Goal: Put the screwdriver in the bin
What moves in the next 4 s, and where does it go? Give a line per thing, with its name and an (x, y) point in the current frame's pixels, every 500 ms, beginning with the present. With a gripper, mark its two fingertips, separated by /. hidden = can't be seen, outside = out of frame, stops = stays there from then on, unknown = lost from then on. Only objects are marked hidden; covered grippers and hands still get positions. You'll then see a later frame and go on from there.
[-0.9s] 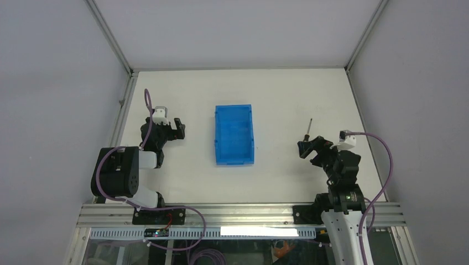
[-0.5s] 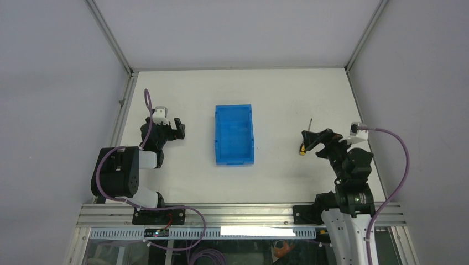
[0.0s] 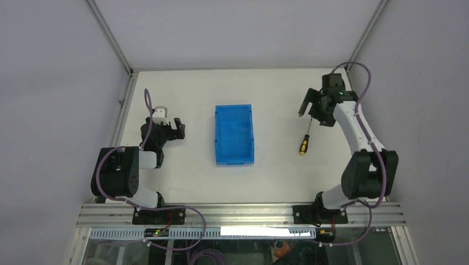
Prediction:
screwdriver with black and yellow handle: (306, 137) (306, 137) (313, 123) (286, 117) (229, 124) (232, 143) stops
robot's right gripper: (301, 115)/(320, 123) (304, 144)/(308, 145) (310, 132)/(314, 132) (286, 128)/(291, 128) (231, 133)/(235, 132) (234, 150)/(238, 149) (234, 148)/(241, 146) (234, 126)/(256, 120) (285, 136)/(307, 139)

